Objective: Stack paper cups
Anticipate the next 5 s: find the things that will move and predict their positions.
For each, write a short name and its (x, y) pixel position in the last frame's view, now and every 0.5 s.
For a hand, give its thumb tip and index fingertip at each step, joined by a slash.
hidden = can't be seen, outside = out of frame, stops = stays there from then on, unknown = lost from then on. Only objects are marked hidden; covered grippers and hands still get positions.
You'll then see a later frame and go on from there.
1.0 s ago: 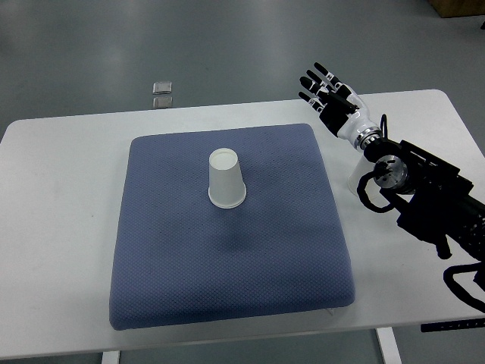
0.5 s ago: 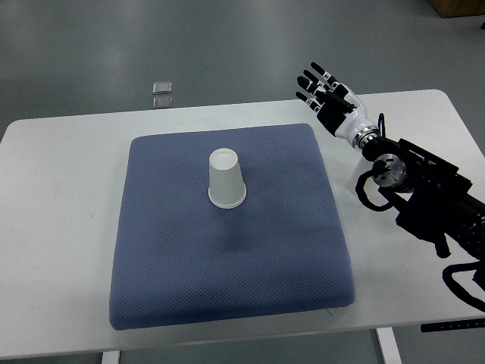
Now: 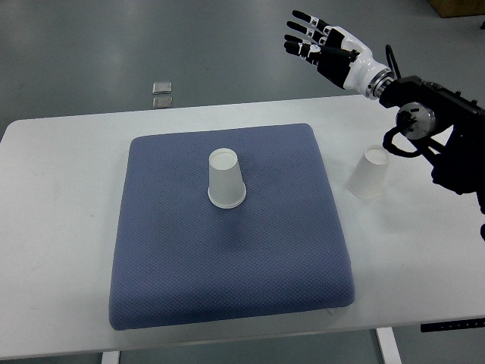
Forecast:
white paper cup: (369, 174) (369, 174) (369, 174) (369, 174) (369, 174) (369, 174) (368, 172) (367, 168) (370, 125) (360, 75) (267, 91)
black and white robot hand: (286, 46)/(293, 13) (321, 93)/(300, 45) (403, 117)/(358, 77) (415, 136)/(372, 98) (395, 159)/(362, 124) (391, 178)/(361, 143) (386, 179)/(360, 147) (381, 171)/(360, 148) (385, 126)/(363, 106) (379, 74)/(350, 52) (284, 89)/(252, 69)

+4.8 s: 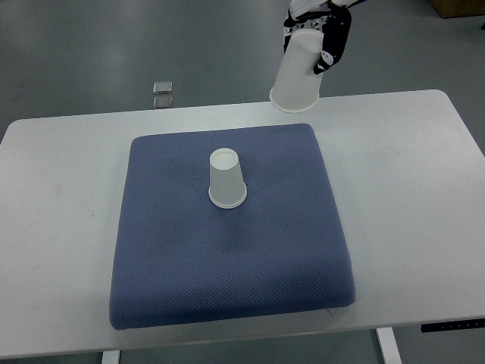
white paper cup: (298, 73) (223, 118) (215, 125) (219, 133) (217, 137) (220, 138) (225, 142) (229, 146) (226, 176) stops
black and white robot hand: (316, 71)/(286, 50) (237, 116)/(204, 98) (230, 124)/(198, 105) (234, 131)/(203, 113) (232, 136)/(203, 117) (235, 138)/(207, 119) (240, 142)/(211, 123) (246, 146)/(215, 127) (247, 150)/(210, 123) (227, 144)/(195, 111) (253, 38)/(257, 7)

